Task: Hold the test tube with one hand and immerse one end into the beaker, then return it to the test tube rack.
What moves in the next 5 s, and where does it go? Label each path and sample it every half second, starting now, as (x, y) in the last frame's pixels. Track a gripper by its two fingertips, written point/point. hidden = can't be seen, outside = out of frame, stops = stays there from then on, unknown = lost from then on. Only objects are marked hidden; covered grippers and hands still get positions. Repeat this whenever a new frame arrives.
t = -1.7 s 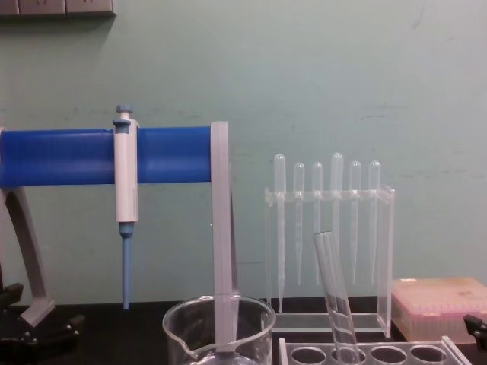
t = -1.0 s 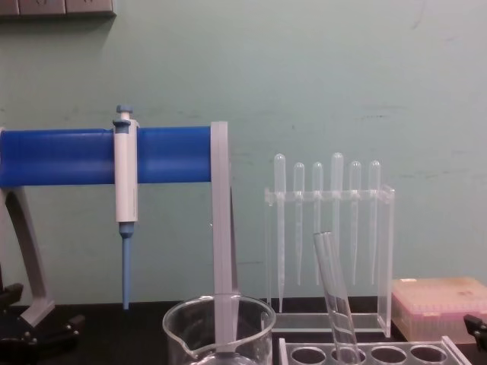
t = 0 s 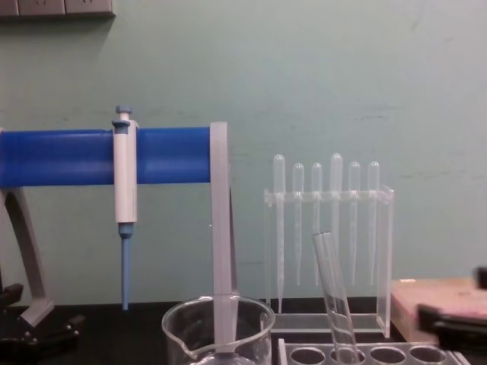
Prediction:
glass test tube: (344, 335) (344, 335) (344, 335) (344, 335) (349, 295) (351, 245) (351, 238) stops
robot's right gripper: (426, 319)/(481, 278) (328, 323)/(377, 289) (309, 308)/(346, 284) (325, 291)/(339, 283) (333, 229)/(346, 224) (339, 184)/(351, 181) (339, 187)/(351, 184) stops

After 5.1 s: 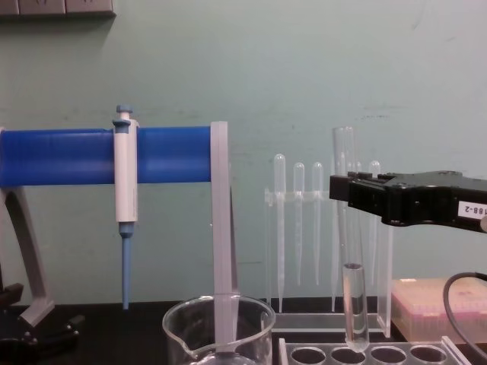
glass test tube: (351, 240) (350, 239) (266, 192) (228, 224) (224, 287) (225, 307) stops
robot's right gripper: (338, 189)/(351, 185) (337, 186)/(350, 182) (251, 118)/(265, 115) (211, 177)/(225, 173) (215, 249)/(229, 244) (211, 263)/(225, 257) stops

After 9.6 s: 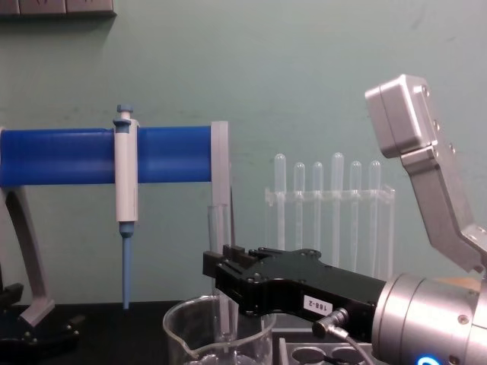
glass test tube: (224, 309) (224, 309) (224, 309) (224, 309) (224, 309) (224, 309) (224, 309) (224, 309) (224, 309) (224, 309) (220, 256)
robot's right gripper: (211, 263)/(225, 257) (211, 263)/(225, 257) (211, 263)/(225, 257) (211, 263)/(225, 257) (211, 263)/(225, 257) (211, 263)/(225, 257) (211, 263)/(225, 257) (211, 263)/(225, 257) (211, 263)/(225, 257) (211, 263)/(225, 257) (208, 211)/(222, 206)

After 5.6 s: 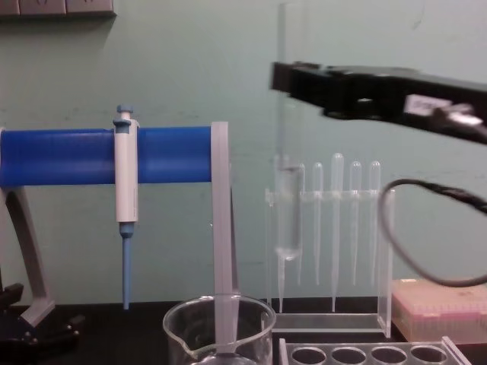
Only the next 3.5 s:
glass test tube: (289, 131) (325, 196) (361, 261) (361, 274) (353, 307) (347, 326) (344, 333) (343, 335)
robot's right gripper: (283, 79)/(299, 77) (371, 164)/(385, 162) (352, 209)/(366, 205) (352, 224)/(366, 220) (339, 262)/(353, 257) (330, 285)/(343, 278) (326, 295)/(362, 277) (436, 336)/outside

